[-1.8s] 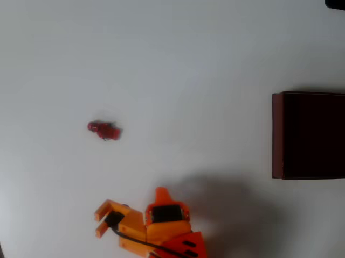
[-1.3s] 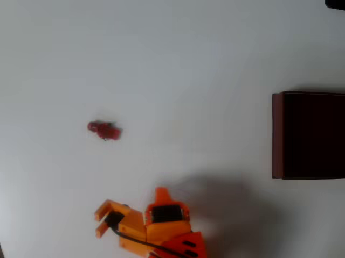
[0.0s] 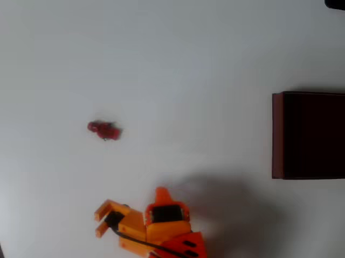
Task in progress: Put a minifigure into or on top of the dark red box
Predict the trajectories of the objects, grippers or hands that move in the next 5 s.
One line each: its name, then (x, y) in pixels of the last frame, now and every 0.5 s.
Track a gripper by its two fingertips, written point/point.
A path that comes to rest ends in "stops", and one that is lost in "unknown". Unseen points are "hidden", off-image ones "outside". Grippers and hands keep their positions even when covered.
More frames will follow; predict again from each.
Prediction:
orange robot gripper: (161, 188)/(160, 196) (154, 179)/(148, 194) (147, 170)/(136, 192) (135, 159)/(124, 182) (117, 144)/(112, 163) (98, 128)/(100, 143) (99, 120)/(99, 141) (99, 111)/(97, 140) (105, 112)/(100, 139) (111, 113)/(103, 139) (108, 123)/(103, 138)

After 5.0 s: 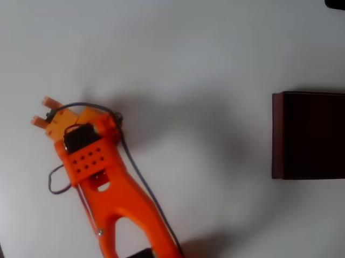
red minifigure: hidden hidden hidden hidden hidden hidden (303, 123) (314, 128) (325, 118) stops
orange robot gripper: (108, 123)/(103, 138) (108, 125)/(103, 138) (133, 141)/(128, 153) (157, 156)/(153, 168) (208, 147)/(202, 151) (258, 137)/(250, 135) (308, 127)/(299, 118) (320, 134)/(309, 124) (268, 133)/(254, 150) (203, 163)/(191, 182) (190, 168)/(179, 187)

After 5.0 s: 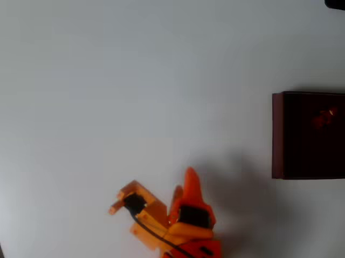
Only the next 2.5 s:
orange robot gripper: (190, 168)/(179, 187) (184, 176)/(182, 184) (178, 181)/(176, 189) (172, 186)/(170, 194) stops

